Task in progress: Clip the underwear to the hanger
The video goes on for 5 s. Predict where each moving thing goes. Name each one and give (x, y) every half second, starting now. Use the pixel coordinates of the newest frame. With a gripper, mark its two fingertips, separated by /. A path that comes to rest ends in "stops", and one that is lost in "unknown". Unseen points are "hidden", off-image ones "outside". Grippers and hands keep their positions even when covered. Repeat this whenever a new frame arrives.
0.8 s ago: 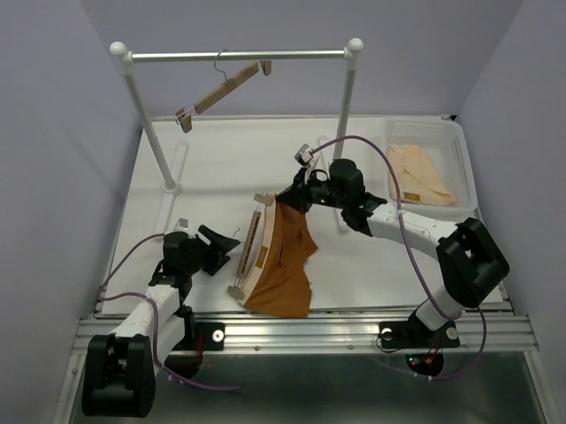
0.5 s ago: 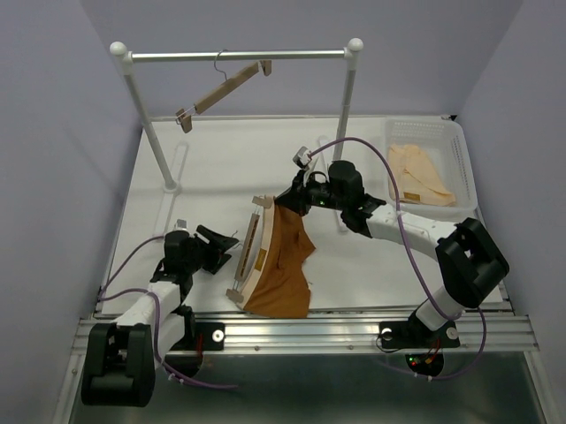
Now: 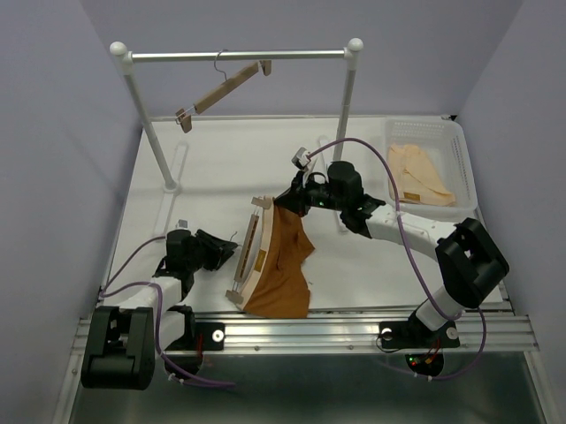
brown underwear: (279, 265) (278, 267) (280, 260) (285, 248) (288, 245) (291, 242) (295, 239) (297, 229) (297, 192) (294, 147) (291, 103)
wooden clip hanger: (248, 249) (249, 244) (254, 235) (262, 222) (271, 220) (277, 218) (283, 216) (288, 209) (292, 178) (294, 135) (291, 88)
robot's left gripper: (232, 251)/(235, 244) (227, 236)/(227, 236) (227, 215)/(227, 215) (241, 195)/(241, 195) (256, 193)/(256, 193) (266, 196)/(266, 196) (270, 198)/(270, 198) (269, 196)/(282, 191) (251, 188)/(282, 174) (218, 204)/(242, 186) (213, 210)/(237, 191)
robot's right gripper: (273, 202)/(273, 202) (276, 203)/(277, 202) (276, 209)/(296, 196) (272, 212)/(296, 202) (267, 212)/(293, 208) (267, 213)/(290, 217) (275, 219)/(286, 221) (275, 216)/(283, 218) (280, 201)/(287, 204) (286, 132)/(294, 134) (278, 90)/(284, 93)

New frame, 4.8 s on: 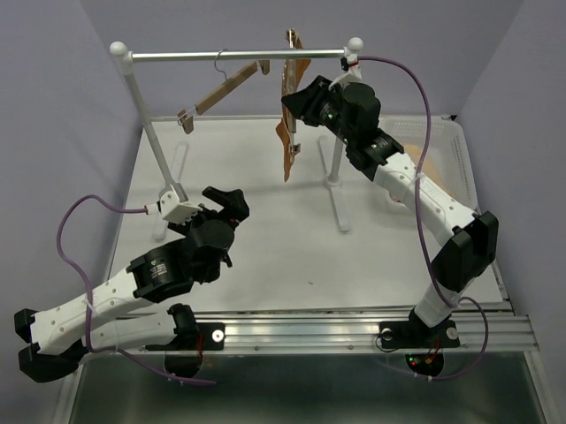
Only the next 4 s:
brown underwear: (291, 108) (291, 95) (291, 83) (292, 89) (292, 120) (298, 115) (288, 117) (292, 116) (294, 116)
wooden clip hanger: (292, 94) (289, 81) (287, 68) (291, 71) (296, 89) stops
robot's left gripper: (214, 209)/(238, 190) (214, 211)/(238, 191) (213, 210)/(236, 190) (215, 210)/(238, 190) (217, 211)/(240, 191) (217, 214)/(239, 194) (231, 223)/(256, 206) (220, 235)/(242, 215) (219, 230)/(242, 212)
robot's right gripper: (282, 98)/(289, 100) (276, 82)/(282, 84) (279, 70)/(284, 74) (286, 64)/(291, 69) (282, 61)/(298, 77) (306, 89)/(330, 99) (353, 160)/(381, 171) (355, 213)/(383, 225) (356, 214)/(384, 226)

